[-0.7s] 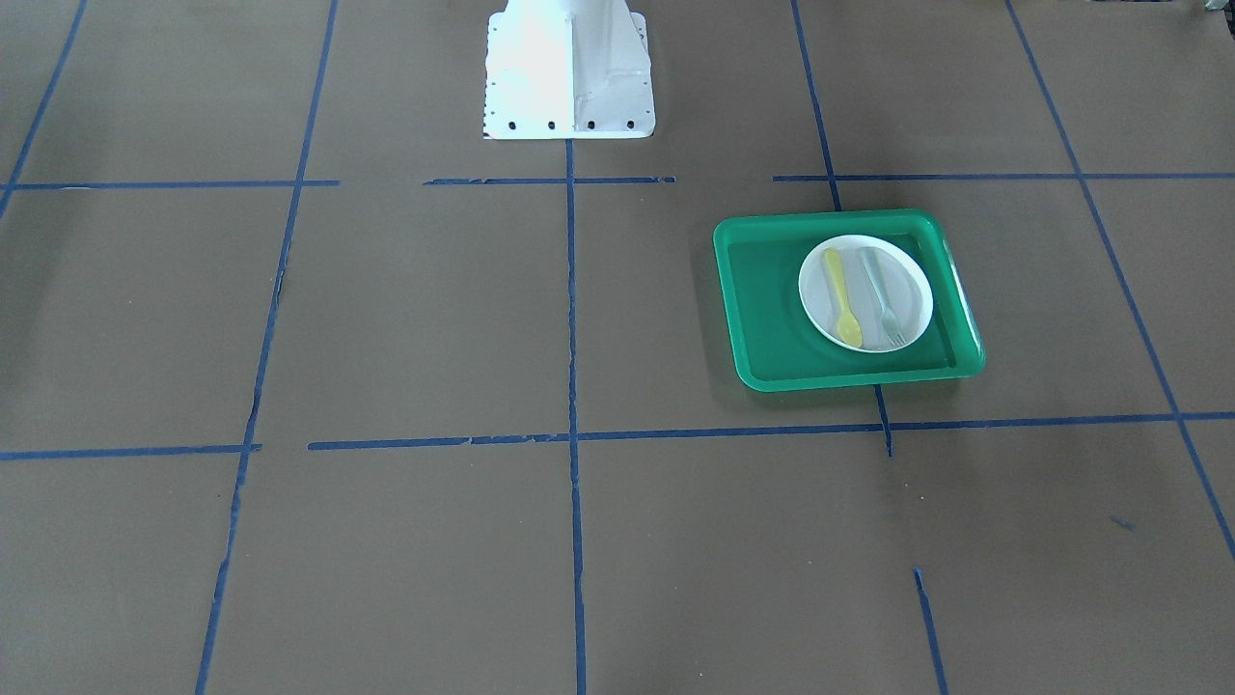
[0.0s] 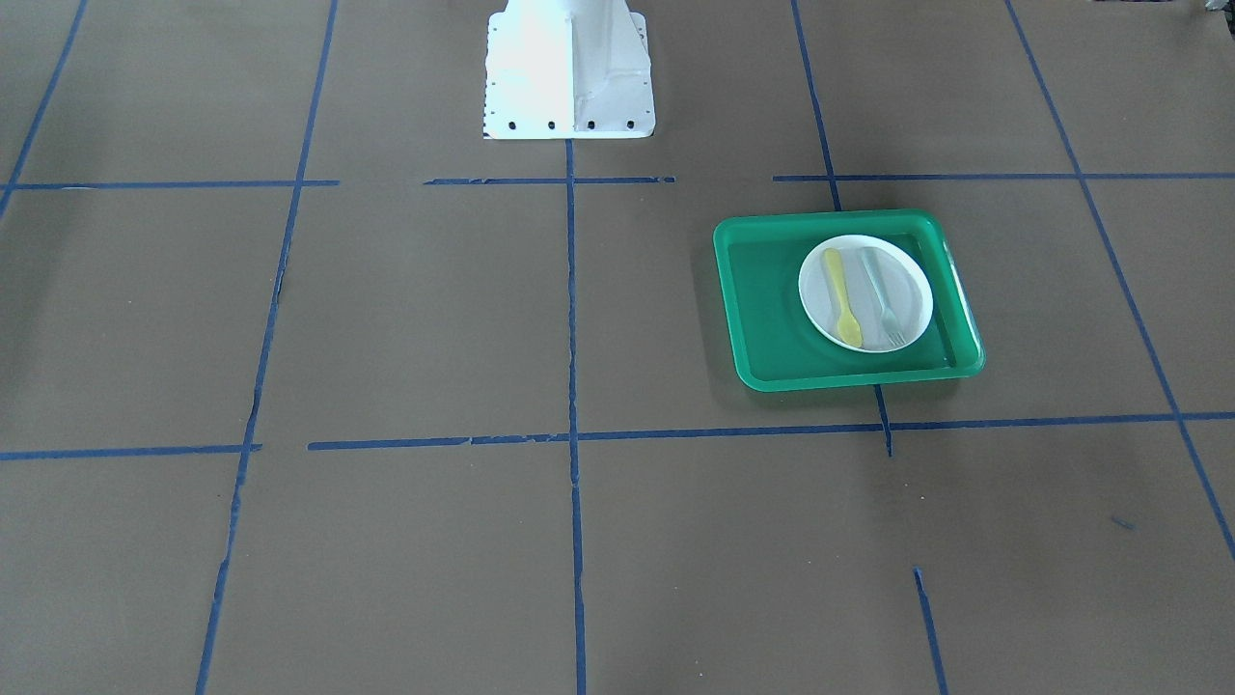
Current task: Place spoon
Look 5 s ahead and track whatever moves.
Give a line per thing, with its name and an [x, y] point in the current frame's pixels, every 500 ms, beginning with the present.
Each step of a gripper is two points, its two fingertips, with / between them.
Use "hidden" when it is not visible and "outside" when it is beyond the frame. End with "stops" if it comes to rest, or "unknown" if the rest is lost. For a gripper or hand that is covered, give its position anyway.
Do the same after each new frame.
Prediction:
robot's left gripper: outside outside [1194, 295]/[1116, 284] [1034, 309]/[964, 303] [936, 307]/[873, 304] [887, 306]/[827, 304] [867, 308]/[824, 307] [860, 308]/[829, 308] [855, 304]/[825, 303] [850, 302]/[826, 302] [845, 300]/[835, 300]

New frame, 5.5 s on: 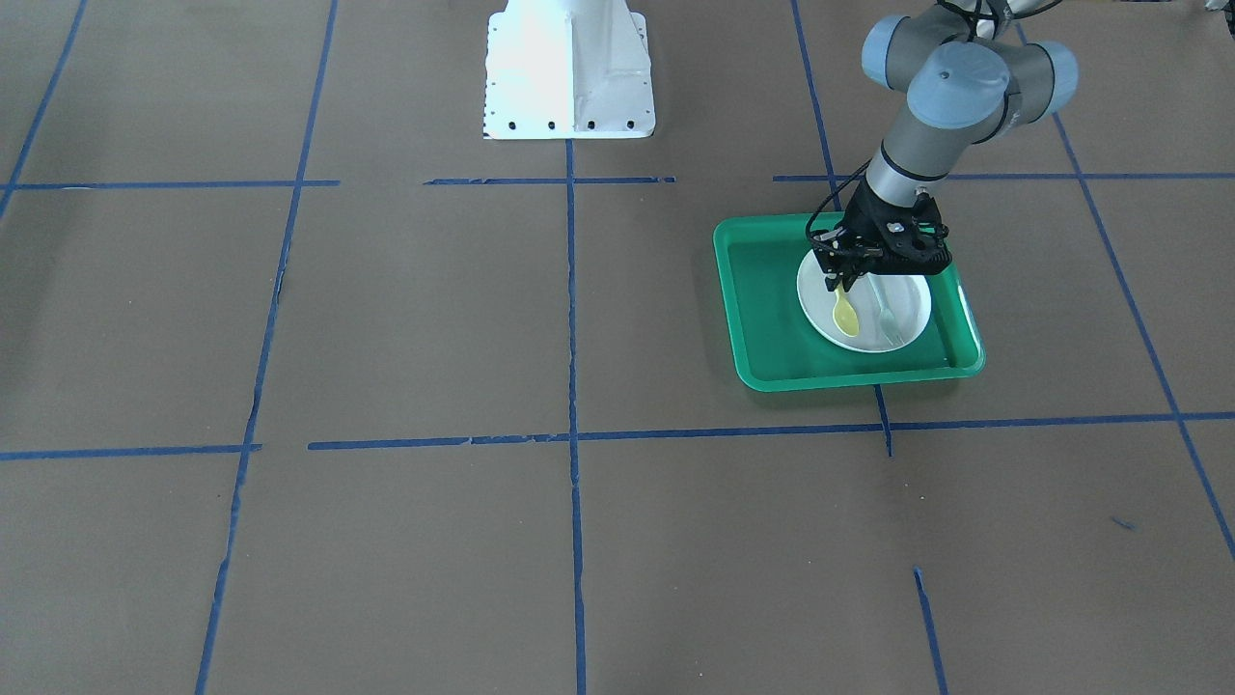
yellow plastic spoon: [839, 288] [787, 296] [765, 300] stops
robot's left gripper: [836, 290]/[826, 290] [780, 303]/[770, 305] [766, 299]/[756, 301] [769, 299]/[757, 300] [778, 293]/[747, 297] [869, 293]/[804, 297] [1108, 299]/[1028, 294] outside outside outside outside

